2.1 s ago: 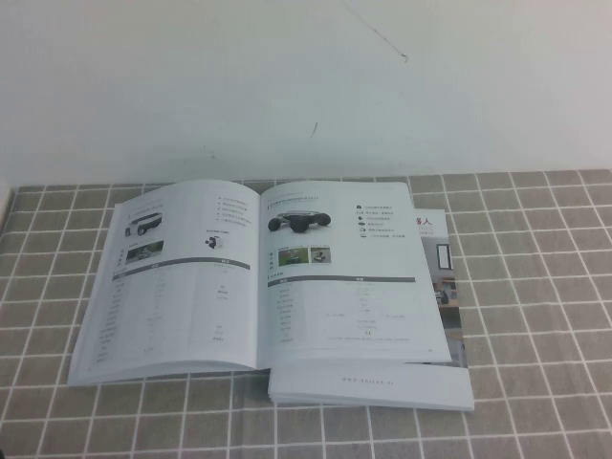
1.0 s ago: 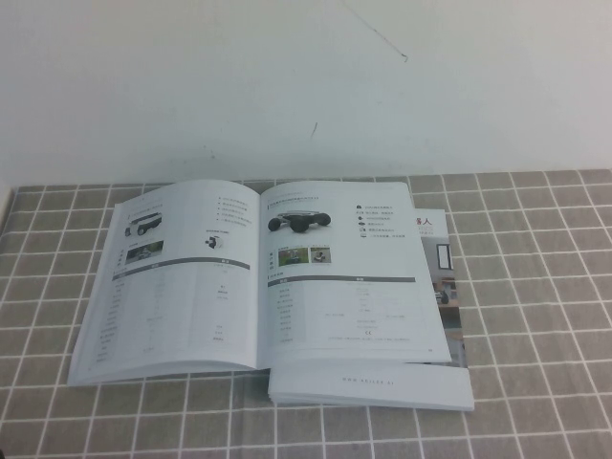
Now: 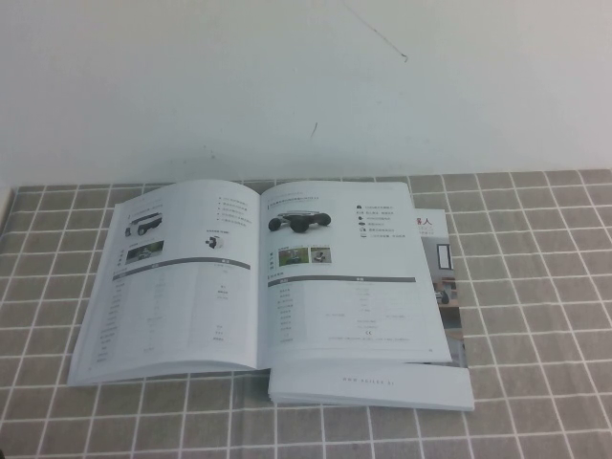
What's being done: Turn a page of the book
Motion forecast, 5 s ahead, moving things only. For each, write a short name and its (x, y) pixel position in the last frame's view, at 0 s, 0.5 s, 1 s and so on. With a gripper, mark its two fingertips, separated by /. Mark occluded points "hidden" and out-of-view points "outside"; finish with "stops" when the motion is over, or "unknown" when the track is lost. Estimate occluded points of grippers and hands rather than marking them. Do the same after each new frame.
robot's left gripper: outside outside outside outside (1, 445)/(1, 445) outside outside outside (51, 236)/(51, 236) (161, 279)/(161, 279) (184, 309)/(184, 309)
robot's right gripper: outside outside outside outside outside outside outside outside outside (566, 268)/(568, 268) (455, 260)/(477, 253)

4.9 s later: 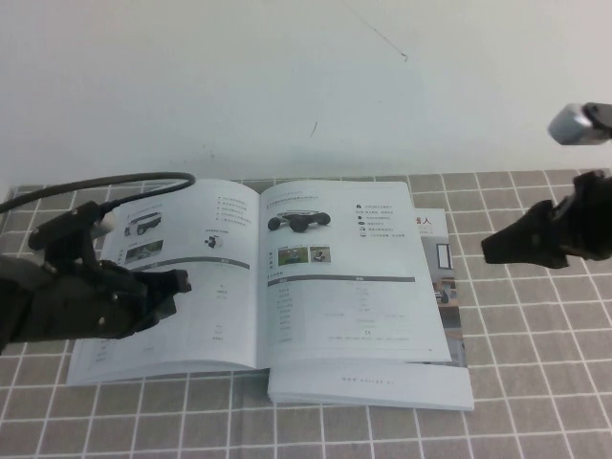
open white booklet: (260, 281) (260, 281) (251, 279) (242, 277) (242, 277) (242, 278) (243, 278) (243, 278) (243, 277) (245, 273) (248, 270)
robot's left gripper: (179, 303)/(179, 303) (204, 331)/(204, 331) (204, 330)/(204, 330) (204, 330)/(204, 330) (216, 313)/(216, 313) (205, 288)/(205, 288) (215, 309)/(215, 309) (219, 312)/(219, 312) (221, 312)/(221, 312) (226, 312)/(226, 312) (226, 313)/(226, 313)
robot's right gripper: (482, 255)/(503, 251) (408, 292)/(436, 287) (399, 312)/(428, 311) (356, 286)/(381, 291) (398, 293)/(427, 289) (390, 300)/(420, 299) (372, 298)/(402, 300) (384, 278)/(415, 277) (371, 292)/(401, 294) (354, 281)/(384, 285) (364, 241)/(394, 241)

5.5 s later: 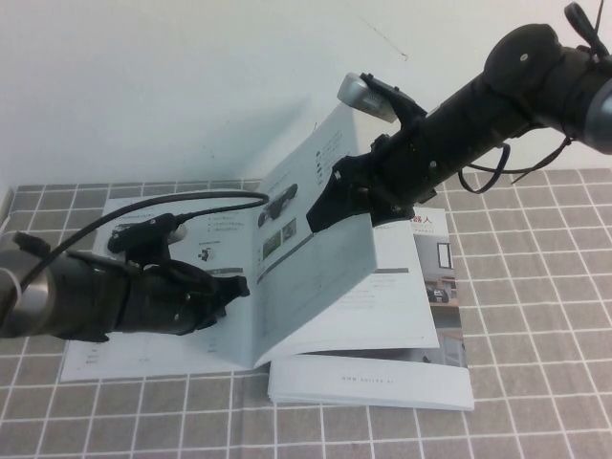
open white booklet: (251, 267) (251, 266) (251, 268) (251, 272) (251, 273) (246, 265) (246, 265) (251, 276) (276, 282) (280, 281) (266, 282)
closed booklet with photo cover: (367, 306) (367, 306) (367, 306) (367, 306) (367, 306) (367, 306) (369, 307) (374, 309) (410, 312) (417, 313) (417, 313)
robot's left gripper: (239, 312)/(239, 312) (234, 287)/(234, 287) (345, 361)/(345, 361) (337, 293)/(337, 293) (290, 269)/(290, 269) (236, 269)/(236, 269) (206, 280)/(206, 280) (198, 317)/(198, 317) (207, 314)/(207, 314) (217, 321)/(217, 321) (226, 212)/(226, 212)
robot's right gripper: (313, 223)/(342, 227) (299, 208)/(326, 215) (281, 199)/(307, 208) (251, 204)/(275, 212) (231, 133)/(251, 139) (266, 143)/(288, 136) (342, 260)/(343, 260) (374, 303)/(374, 303) (434, 288)/(434, 288) (426, 262)/(427, 261) (544, 34)/(545, 34)

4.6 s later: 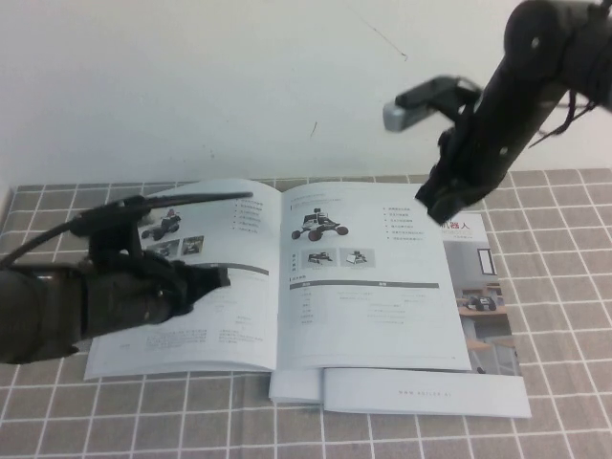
open white booklet: (280, 280) (263, 283) stops
robot's left gripper: (216, 291)/(216, 291) (212, 240)/(212, 240) outside outside outside outside outside outside stops
robot's right gripper: (433, 221)/(434, 221) (599, 3)/(599, 3) outside outside outside outside outside outside outside outside outside

